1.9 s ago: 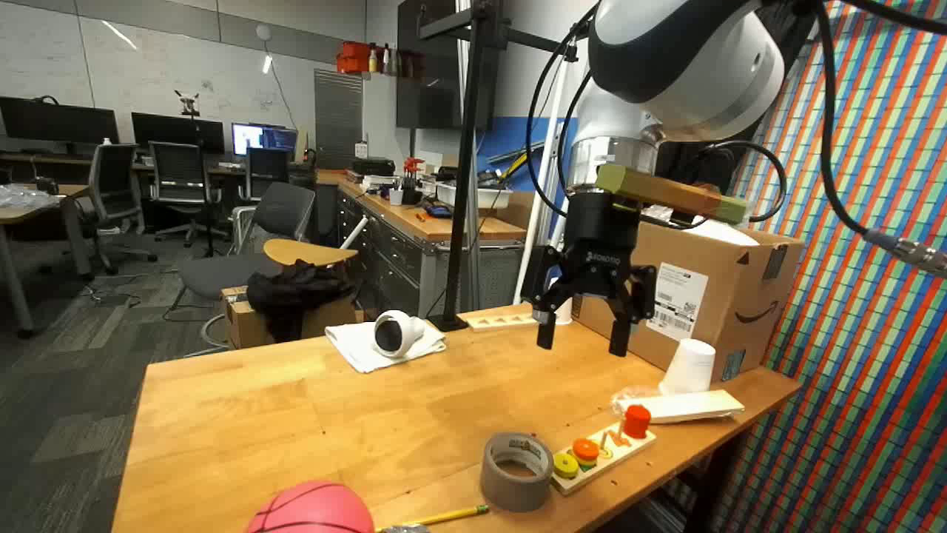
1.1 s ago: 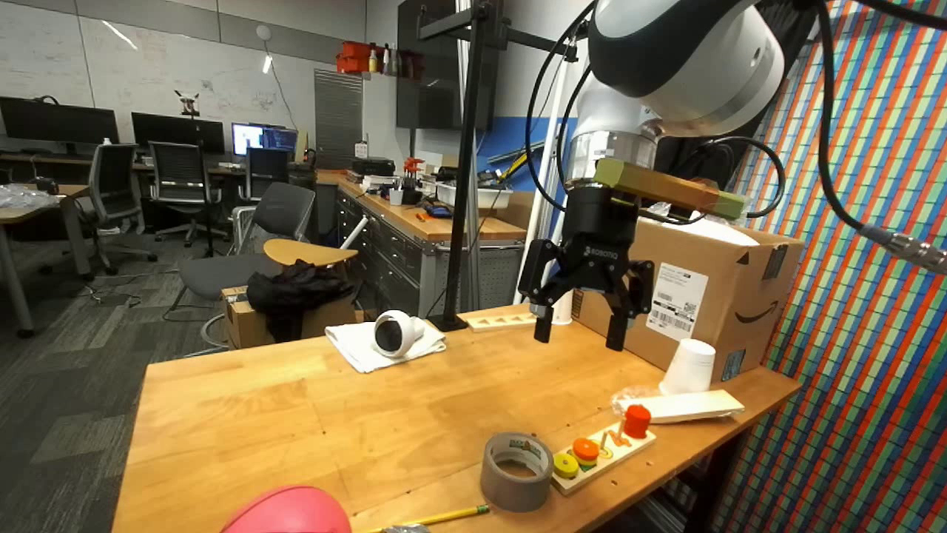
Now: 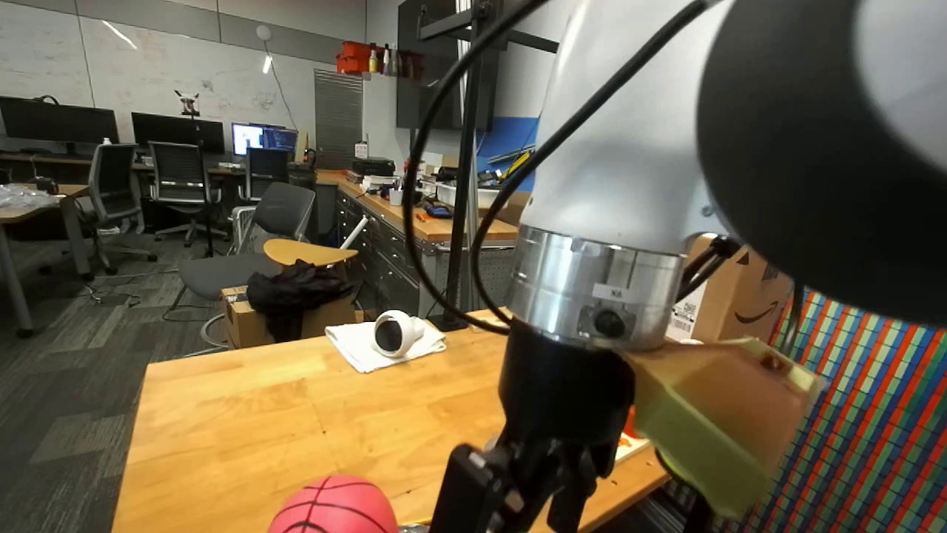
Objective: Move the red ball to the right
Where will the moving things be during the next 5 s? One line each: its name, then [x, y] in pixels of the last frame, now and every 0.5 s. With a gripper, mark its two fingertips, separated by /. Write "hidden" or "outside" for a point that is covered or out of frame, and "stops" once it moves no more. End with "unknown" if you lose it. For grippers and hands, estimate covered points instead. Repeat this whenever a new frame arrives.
pinkish-red toy basketball: [334, 524] [368, 520] [402, 515] [425, 512] hidden hidden [466, 400] [435, 401] [431, 429] hidden hidden
large cardboard box: [690, 296] hidden hidden hidden [795, 314] [795, 314] [795, 314] [795, 314] hidden hidden [795, 314]
gripper: [665, 515]/outside outside outside outside outside [429, 492]/outside [530, 318]/[499, 355] [525, 405]/[484, 482] [493, 509]/outside [468, 529]/outside [400, 499]/outside

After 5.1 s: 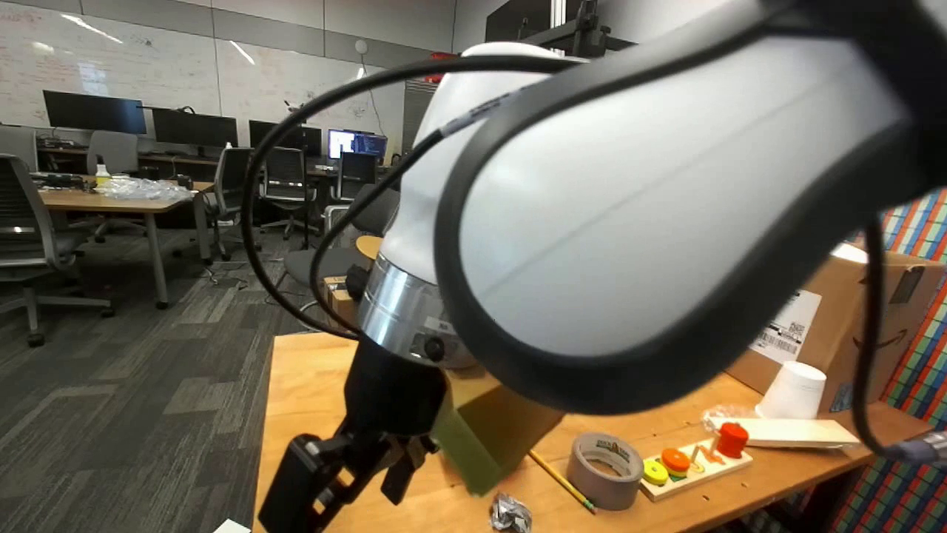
pinkish-red toy basketball: hidden [479, 415] [448, 409] [439, 407] [496, 387] [550, 391] [587, 397] [576, 400] [582, 396] [588, 391] [613, 395]
gripper: [387, 497]/outside [309, 487]/[211, 531] [321, 444]/[242, 463] [358, 433]/[296, 440] [449, 330]/[404, 343] [447, 291]/[398, 332] [458, 356]/[404, 415] [501, 387]/[455, 437] [517, 404]/[476, 436] [581, 349]/[550, 365] [658, 311]/[625, 333]

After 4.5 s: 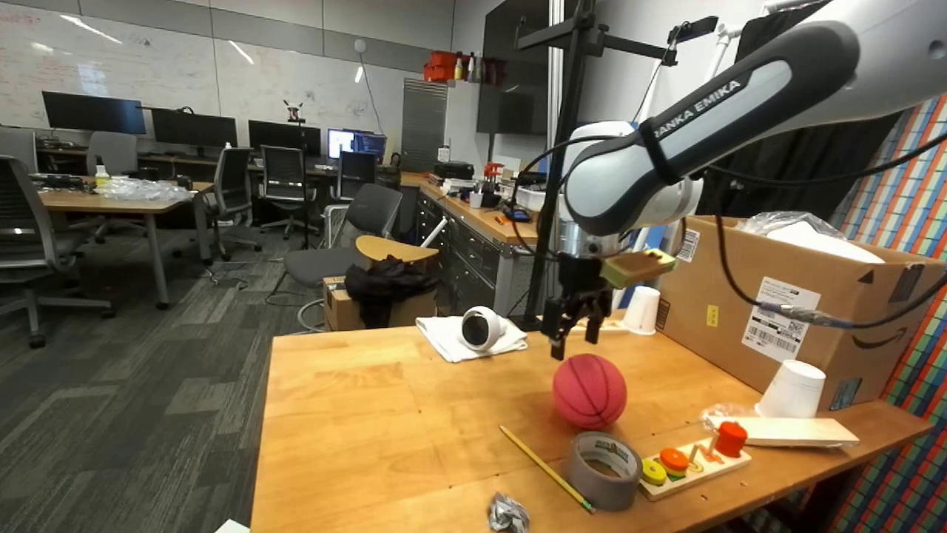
pinkish-red toy basketball: [589, 391] [615, 396] [641, 400] [664, 406] [672, 410] [678, 405] [684, 393] [693, 376] [733, 380] stops
gripper: [590, 343]/[558, 359] [662, 315]/[628, 337] [694, 402]/[656, 432] [685, 445]/[651, 479] [641, 444]/[617, 477] [663, 454]/[646, 480] [681, 365]/[663, 386] [694, 269]/[667, 287] [670, 314]/[638, 326] [677, 356]/[644, 368] [690, 378]/[655, 388]

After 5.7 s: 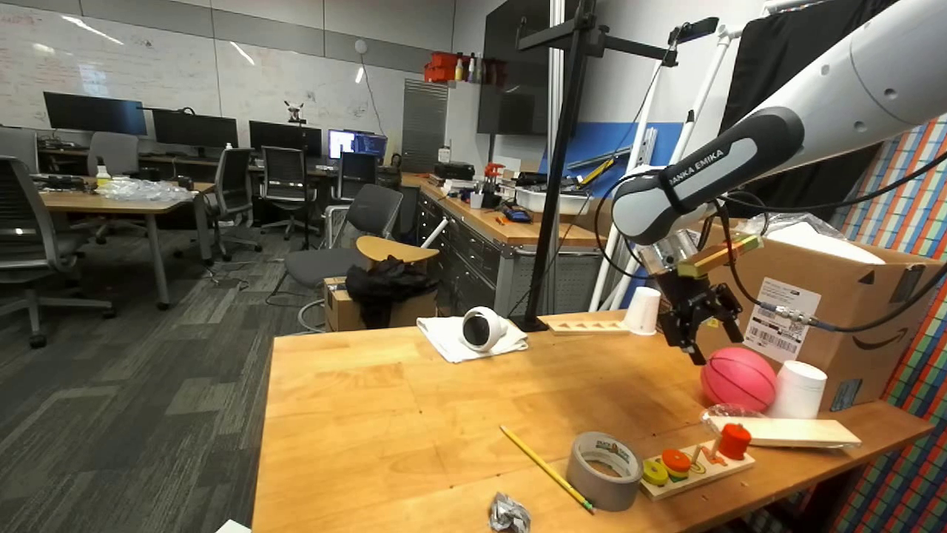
gripper: [737, 341]/[704, 363] [760, 346]/[725, 372] [766, 374]/[730, 399] [751, 399]/[714, 419] [745, 393]/[711, 414] [725, 334]/[692, 359] [715, 323]/[679, 348] [704, 313]/[674, 342] [691, 318]/[674, 349] [681, 331]/[684, 361] [689, 337]/[713, 359]

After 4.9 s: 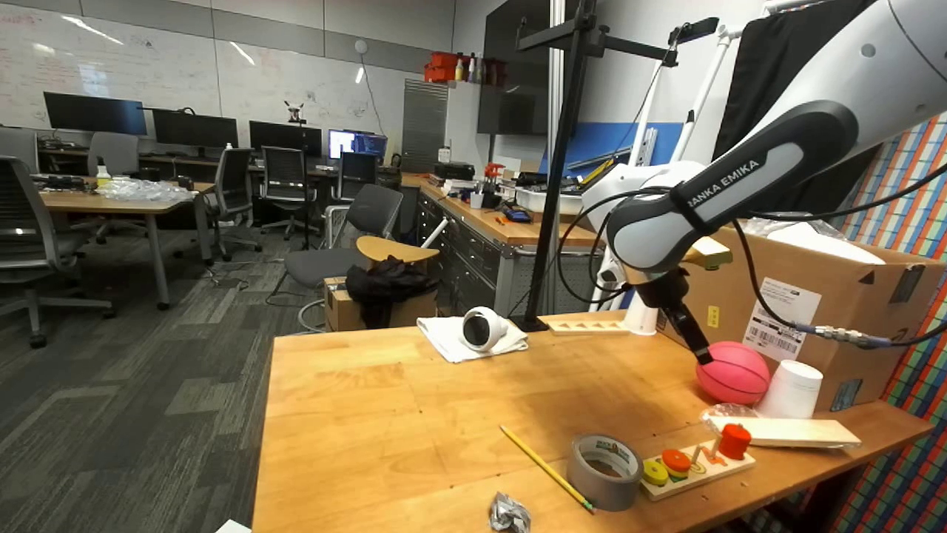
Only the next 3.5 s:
pinkish-red toy basketball: [732, 373] [732, 373] [732, 373] [733, 373] [744, 369] stops
gripper: [687, 334]/[706, 359] [696, 352]/[731, 366] [694, 372]/[734, 377] [707, 381]/[746, 384] [740, 374]/[777, 378] stops

